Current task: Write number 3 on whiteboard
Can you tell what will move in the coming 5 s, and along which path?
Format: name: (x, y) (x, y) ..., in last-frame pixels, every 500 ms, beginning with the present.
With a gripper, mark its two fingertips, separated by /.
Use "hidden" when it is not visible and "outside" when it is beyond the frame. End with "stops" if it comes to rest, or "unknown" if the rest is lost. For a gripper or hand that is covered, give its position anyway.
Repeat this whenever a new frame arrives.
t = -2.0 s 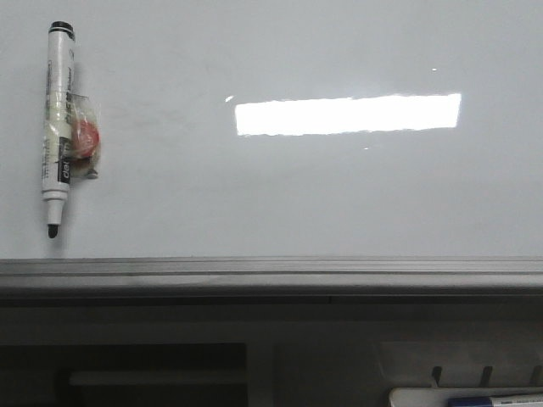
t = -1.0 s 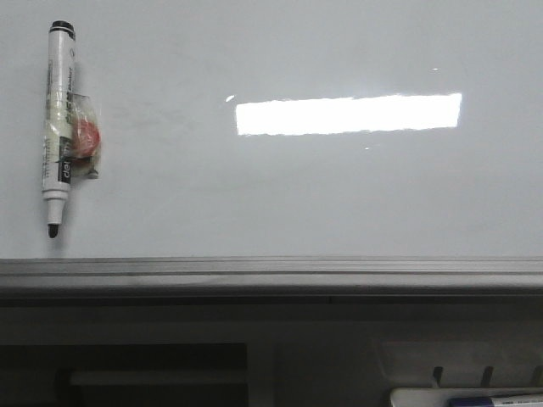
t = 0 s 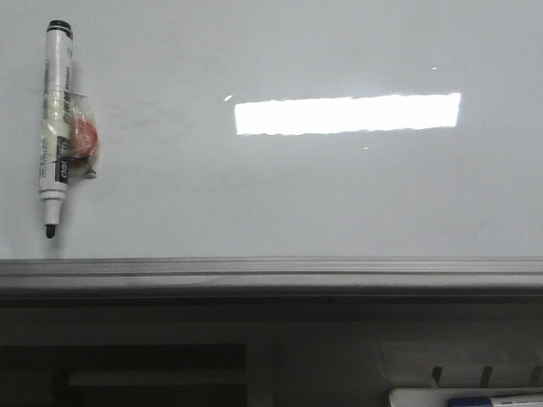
black whiteboard marker with taped red magnet: (60, 128) (60, 128) (60, 128) (60, 128) (61, 128) (66, 129) (112, 148) (198, 197) (201, 201) (204, 206) (206, 210)
left gripper: outside outside outside outside (72, 185)/(38, 186) (111, 180)/(61, 176) (112, 220)/(81, 212) (161, 281)/(146, 242) (166, 283)/(151, 242) (171, 285)/(156, 243) (176, 287)/(161, 243)

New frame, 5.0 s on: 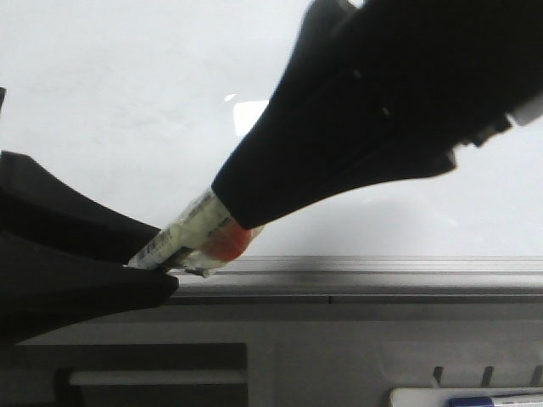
black whiteboard marker with taped red magnet: (206, 210) (190, 92) (194, 12) (238, 0) (275, 17) (287, 59) (299, 102) (242, 157) (250, 95) (186, 130) (153, 109)
left gripper: (176, 287)/(161, 243) (96, 121)/(71, 91) (48, 21)/(17, 0) outside outside outside outside outside outside (115, 180)/(90, 113) (139, 227)/(110, 157)
right gripper: (227, 205)/(243, 202) (206, 89)/(221, 84) (194, 19)/(209, 13) outside outside outside (314, 107)/(328, 103) (251, 148)/(269, 144) (270, 74)/(288, 72) (197, 115)/(221, 108) (167, 86)/(204, 83)

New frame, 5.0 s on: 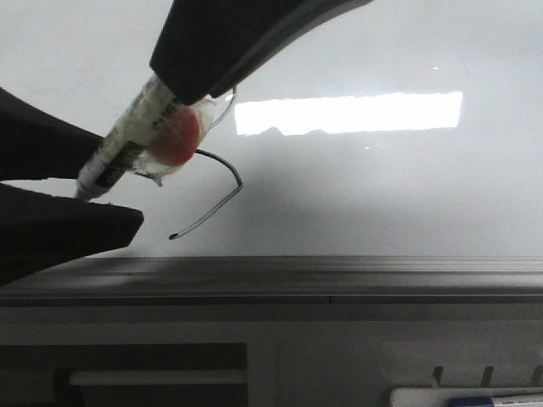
black whiteboard marker with taped red magnet: (153, 109) (157, 115) (139, 82) (18, 84) (33, 116) (30, 118) stops
left gripper: (139, 227)/(110, 157) (136, 209)/(110, 168) (120, 182)/(93, 153) (43, 156)/(2, 137) (61, 180)/(14, 123) (79, 172)/(19, 119) (64, 132)/(3, 153) outside outside outside outside
right gripper: (167, 86)/(204, 83) (174, 92)/(210, 88) (85, 32)/(221, 27) outside outside outside outside outside outside outside outside

